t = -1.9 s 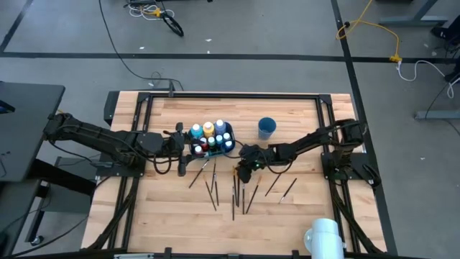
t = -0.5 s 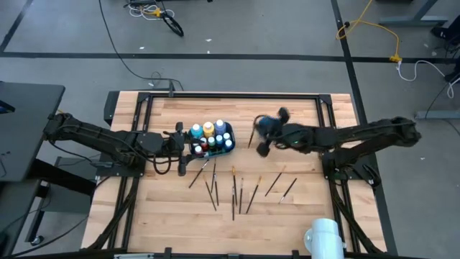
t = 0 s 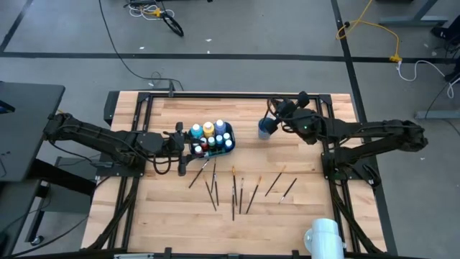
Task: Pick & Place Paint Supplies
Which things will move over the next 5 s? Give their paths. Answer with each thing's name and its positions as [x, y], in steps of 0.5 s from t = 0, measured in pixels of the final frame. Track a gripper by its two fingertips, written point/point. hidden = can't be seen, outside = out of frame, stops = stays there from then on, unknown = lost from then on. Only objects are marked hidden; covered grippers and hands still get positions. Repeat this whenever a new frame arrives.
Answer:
paintbrush with orange bristles: [267, 114] [265, 122] stops
dark paintbrush with tan tip: [254, 195] [254, 195] [254, 195] [254, 195] [254, 195] [254, 195] [254, 195] [254, 195] [250, 196] [247, 192] [259, 135]
black paintbrush with silver ferrule: [233, 203] [233, 203] [233, 203] [233, 203] [233, 203] [233, 203] [233, 203] [233, 203] [230, 203] [226, 204] [223, 204]
robot's right gripper: [271, 100]/[271, 100] [268, 116]/[268, 116] [265, 119]/[266, 117] [254, 123]/[256, 120] [249, 150]/[249, 143] [261, 179]/[258, 173] [260, 182]/[258, 176] [261, 181]/[259, 175] [261, 182]/[261, 182] [259, 178]/[259, 178] [275, 126]/[275, 126]

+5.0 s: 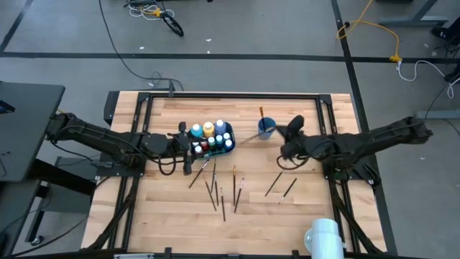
dark paintbrush with tan tip: [259, 135] [279, 112] [279, 124] [277, 129] [273, 130] stops
robot's right gripper: [275, 126]/[275, 126] [291, 109]/[291, 109] [285, 120]/[285, 120] [279, 129]/[279, 128] [273, 129]/[272, 128] [269, 125]/[270, 124] [265, 129]/[266, 124] [245, 137]/[246, 132] [242, 138]/[243, 132] [242, 138]/[243, 132] [244, 162]/[243, 157]

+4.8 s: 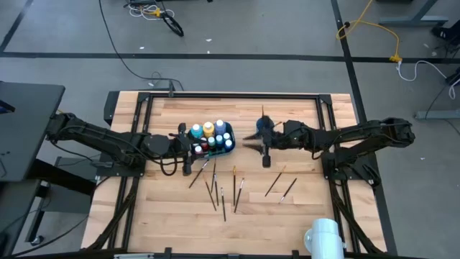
robot's right gripper: [243, 145]/[243, 140] [239, 167]/[237, 162] [241, 181]/[240, 177] [243, 183]/[242, 178] [240, 185]/[238, 180] [237, 181]/[238, 177] [235, 182]/[237, 177] [237, 181]/[238, 176] [247, 183]/[246, 178] [248, 190]/[245, 186] [247, 195]/[244, 193]

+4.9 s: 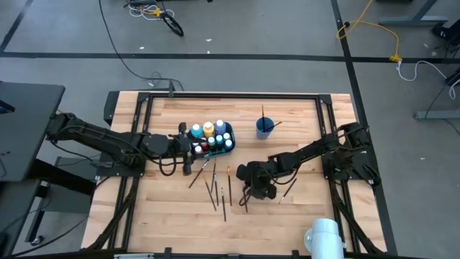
thin paintbrush with tan tip: [275, 181] [276, 182] [278, 183] [280, 185] [281, 188] [282, 189] [282, 189] [282, 189] [277, 175] [268, 152] [259, 130]
robot's right gripper: [247, 193]/[244, 191] [246, 202]/[242, 200] [243, 203]/[239, 201] [238, 190]/[235, 186] [282, 192]/[281, 187] [301, 183]/[300, 179] [295, 178]/[293, 174] [294, 179]/[293, 175] [293, 179]/[293, 179] [268, 172]/[268, 172] [268, 122]/[268, 122]

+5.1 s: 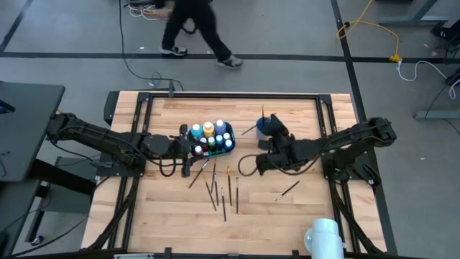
paintbrush with orange bristles: [263, 121] [262, 123] [261, 124] [259, 127] stops
blue plastic cup: [264, 128] [263, 130] [262, 132] [261, 135] stops
robot's left gripper: [208, 144]/[208, 156] [208, 144]/[208, 156] [208, 144]/[209, 155] [208, 145]/[209, 157] [206, 147]/[207, 158] [199, 155]/[202, 164] [191, 162]/[195, 169] [198, 169]/[202, 177] [200, 170]/[203, 178] [196, 166]/[200, 173] [192, 164]/[196, 171]
robot's right gripper: [272, 115]/[272, 115] [287, 107]/[287, 107] [281, 111]/[281, 111] [277, 119]/[275, 118] [268, 126]/[267, 124] [252, 155]/[253, 151] [226, 153]/[228, 149] [226, 137]/[228, 133] [224, 143]/[225, 139] stops

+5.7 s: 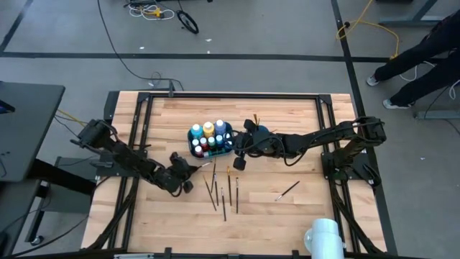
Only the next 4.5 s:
black paintbrush with silver ferrule: [198, 168] [200, 165] [203, 162] [205, 160] [206, 160] [207, 160] [219, 153] [247, 136] [267, 131] [264, 133]
robot's left gripper: [196, 169]/[197, 170] [201, 167]/[201, 167] [201, 160]/[202, 161] [203, 161]/[203, 162] [203, 162]/[203, 162] [203, 162]/[203, 162] [203, 160]/[203, 163] [203, 154]/[204, 159] [204, 147]/[206, 151] [205, 150]/[207, 154]
robot's right gripper: [224, 144]/[225, 140] [223, 148]/[224, 144] [222, 155]/[222, 151] [220, 157]/[220, 150] [217, 162]/[216, 154] [217, 158]/[216, 157] [221, 154]/[221, 154] [250, 136]/[250, 136] [274, 130]/[274, 130] [265, 134]/[265, 134]

